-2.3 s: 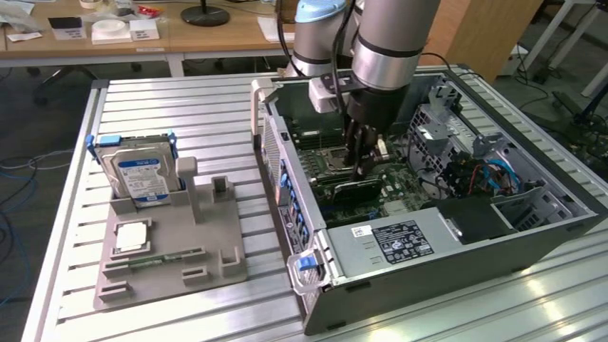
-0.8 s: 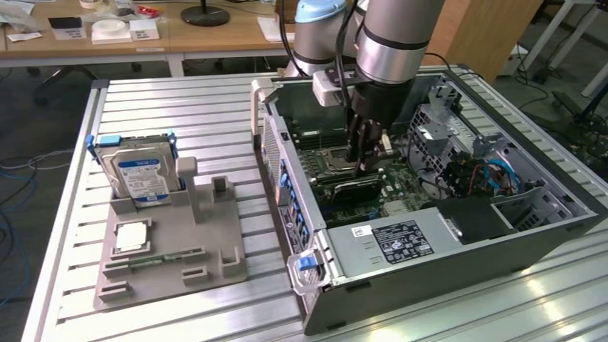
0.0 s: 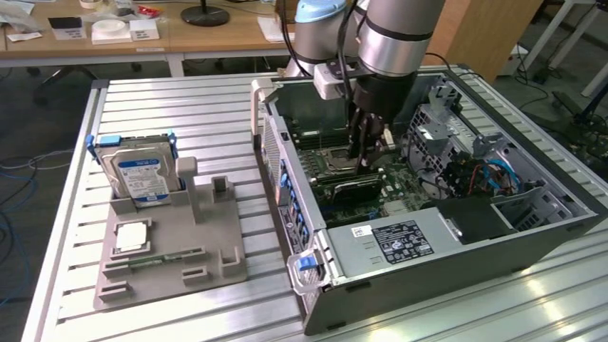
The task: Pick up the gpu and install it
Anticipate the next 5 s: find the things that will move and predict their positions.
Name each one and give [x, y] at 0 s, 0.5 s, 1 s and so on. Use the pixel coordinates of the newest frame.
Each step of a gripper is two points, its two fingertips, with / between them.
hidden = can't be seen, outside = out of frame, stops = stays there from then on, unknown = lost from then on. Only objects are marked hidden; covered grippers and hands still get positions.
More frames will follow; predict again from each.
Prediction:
gripper: [353, 158]/[360, 172] [354, 155]/[361, 168] [354, 152]/[362, 166] [354, 152]/[362, 166] [354, 152]/[362, 166] [355, 153]/[361, 165] [357, 158]/[358, 160] stops

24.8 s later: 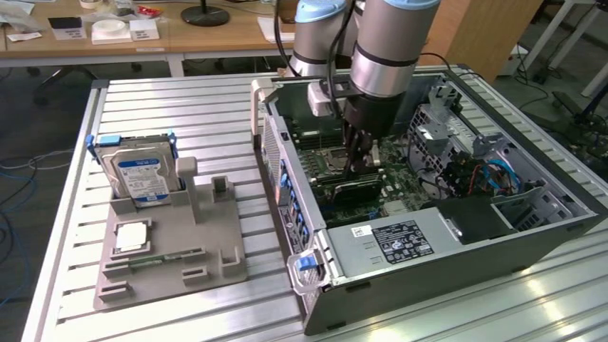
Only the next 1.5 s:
gripper: [350, 174]/[350, 175] [353, 167]/[353, 167] [355, 160]/[355, 160] [356, 156]/[356, 156]

